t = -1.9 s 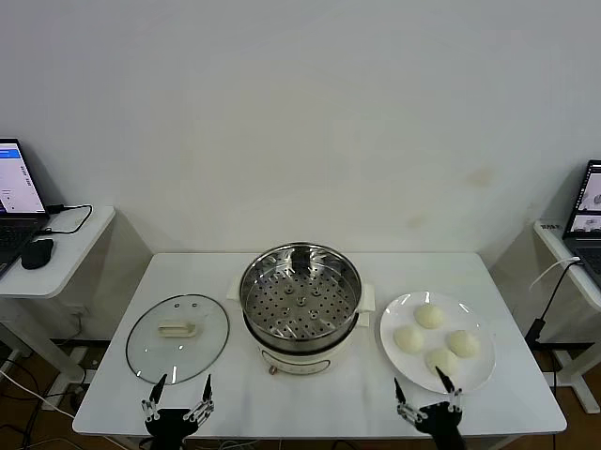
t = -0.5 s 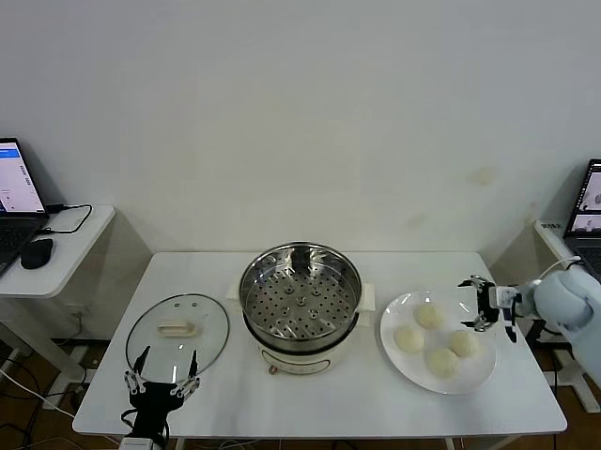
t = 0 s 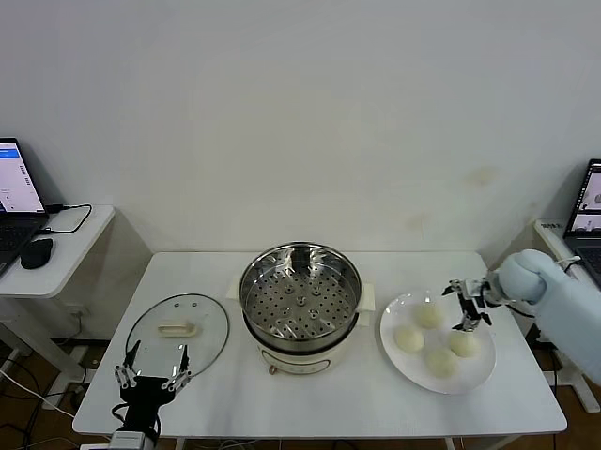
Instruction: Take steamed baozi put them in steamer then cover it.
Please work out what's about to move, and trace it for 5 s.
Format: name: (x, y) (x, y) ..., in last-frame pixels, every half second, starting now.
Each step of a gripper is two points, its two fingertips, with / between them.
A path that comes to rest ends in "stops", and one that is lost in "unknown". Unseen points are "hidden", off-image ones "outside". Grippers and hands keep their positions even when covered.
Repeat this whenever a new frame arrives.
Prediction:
white baozi: (429, 316) (429, 316) (427, 315) (427, 314) (433, 285) (386, 271) (326, 260) (299, 262) (297, 270) stops
robot's left gripper: (140, 343)/(186, 347) (135, 341)/(182, 346) (135, 341)/(181, 345) (134, 340)/(181, 344) (138, 337)/(184, 341) (134, 333)/(181, 338) (126, 335)/(173, 338) (121, 336)/(169, 338) (121, 336)/(169, 338) (119, 332)/(167, 335) (117, 330)/(165, 333)
robot's right gripper: (439, 301)/(448, 332) (431, 302)/(439, 332) (429, 307)/(436, 331) (432, 305)/(438, 324) (428, 259)/(433, 281) (352, 226)/(361, 247) (297, 249)/(315, 266) (289, 266)/(310, 276) (287, 264)/(318, 276) (324, 237)/(348, 265) (403, 269)/(417, 304)

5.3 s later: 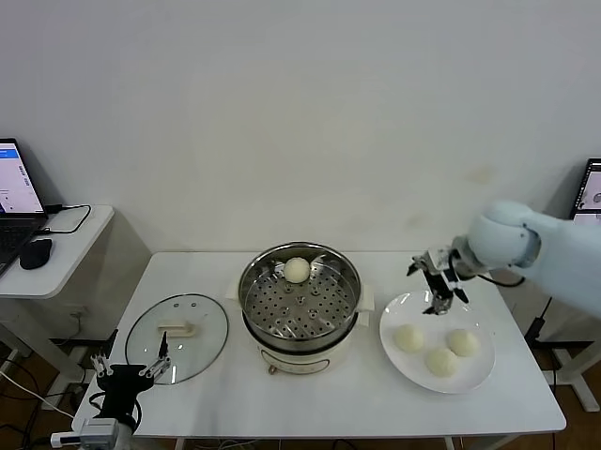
white baozi: (408, 338) (408, 338) (408, 338) (408, 337) (408, 337) (401, 298) (357, 256) (288, 273) (263, 292) stops
robot's left gripper: (117, 332)/(165, 334) (112, 335)/(161, 337) (111, 336)/(159, 338) (110, 337)/(158, 338) (111, 336)/(159, 337) (114, 330)/(161, 332) (109, 327)/(157, 329) stops
robot's right gripper: (420, 291)/(433, 327) (424, 316)/(435, 351) (413, 323)/(423, 355) (410, 328)/(417, 354) (414, 325)/(419, 346) (407, 266)/(411, 288) (336, 248)/(338, 271) (281, 273)/(282, 295) (268, 284)/(268, 309) (294, 260)/(297, 294) (373, 266)/(384, 302)

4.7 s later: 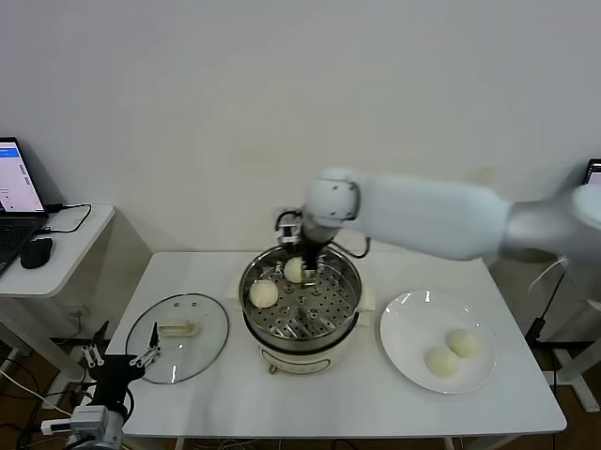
white baozi: (441, 362) (441, 362) (441, 362) (441, 362) (441, 361) (441, 360) (419, 323) (392, 276) (357, 259) (312, 287) (293, 306)
robot's left gripper: (108, 323)/(156, 325) (109, 326)/(157, 327) (107, 330)/(156, 331) (106, 333)/(154, 333) (104, 332)/(152, 332) (103, 331)/(152, 332) (103, 330)/(152, 331) (102, 326)/(151, 327) (97, 327)/(146, 327) stops
robot's right gripper: (321, 255)/(327, 290) (405, 278)/(418, 314) (441, 318)/(455, 354) (447, 342)/(461, 378) (443, 346)/(454, 378) (441, 351)/(448, 375) (442, 330)/(449, 353) (408, 252)/(414, 276) (331, 249)/(344, 271) (289, 288)/(311, 304) (286, 305)/(311, 316)

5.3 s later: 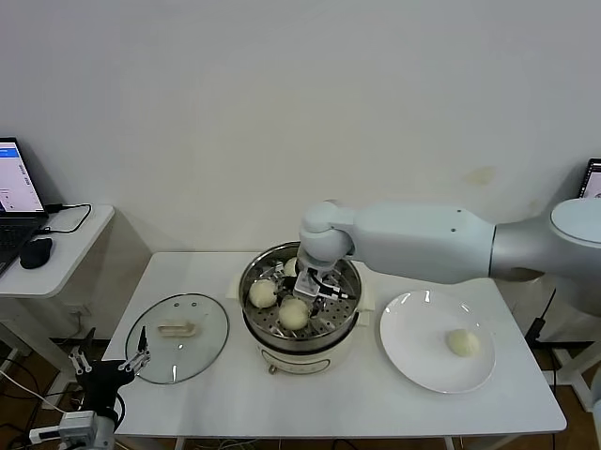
white baozi: (463, 343) (463, 343) (463, 343) (463, 343) (463, 343) (463, 343) (463, 342) (460, 327) (430, 283) (367, 251) (327, 267)
robot's right gripper: (281, 308)/(312, 320) (296, 277)/(328, 298) (379, 260)/(398, 294) (444, 293)/(457, 328) (468, 320)/(479, 354) (471, 328)/(481, 361) (464, 332)/(472, 359) (465, 325)/(471, 347) (433, 261)/(437, 285) (358, 234)/(360, 260) (332, 261)/(333, 285)

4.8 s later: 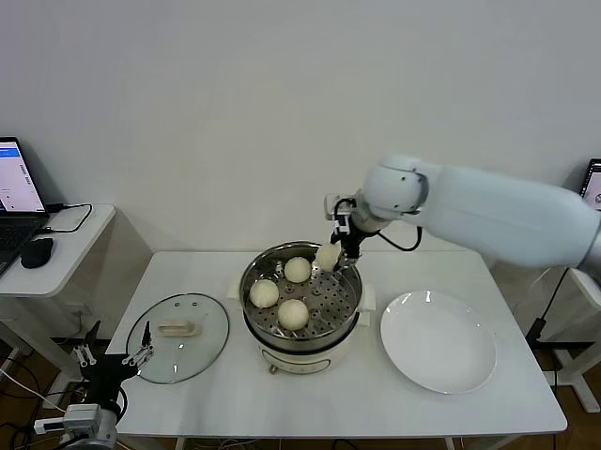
white baozi: (330, 257) (324, 281) (324, 285) stops
robot's left gripper: (99, 323)/(148, 324) (99, 323)/(148, 323) (99, 324)/(148, 325) (97, 326)/(145, 326) (104, 329)/(152, 329) (115, 331)/(162, 333) (119, 326)/(153, 343) (146, 322)/(158, 343) (155, 311)/(161, 333) (165, 302)/(170, 324) (168, 296)/(173, 318)
robot's right gripper: (335, 250)/(337, 275) (331, 274)/(332, 297) (331, 272)/(333, 305) (339, 255)/(336, 290) (366, 234)/(346, 267) (424, 270)/(390, 288) (481, 327)/(441, 331) (521, 356)/(477, 352) (535, 369)/(490, 362) (537, 376)/(491, 368) (534, 379)/(489, 371)

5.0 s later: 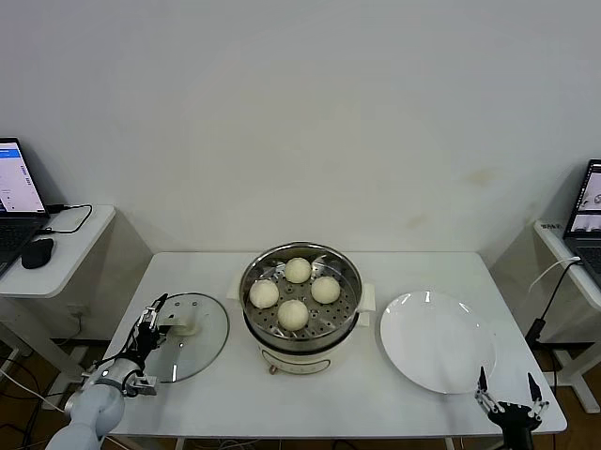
glass lid with cream handle: (177, 337) (178, 334) (175, 336) (160, 327) (145, 300) (189, 286) (247, 285) (283, 283) (296, 285) (299, 288) (300, 292)
robot's left gripper: (168, 296)/(173, 318) (171, 301)/(175, 314) (172, 310)/(172, 312) (157, 301)/(158, 303) (130, 274)/(132, 276) (172, 251)/(174, 253) (238, 250)/(239, 253) (278, 246)/(278, 249) (292, 249)/(292, 251) (295, 253)/(296, 255) (298, 257)/(299, 260)
robot's right gripper: (534, 379)/(489, 371) (531, 380)/(486, 373) (527, 380)/(483, 373) (520, 377)/(476, 372) (508, 372)/(464, 370) (495, 366)/(451, 365) (486, 365)/(443, 365) (481, 367)/(439, 367) (479, 367)/(437, 368) stops

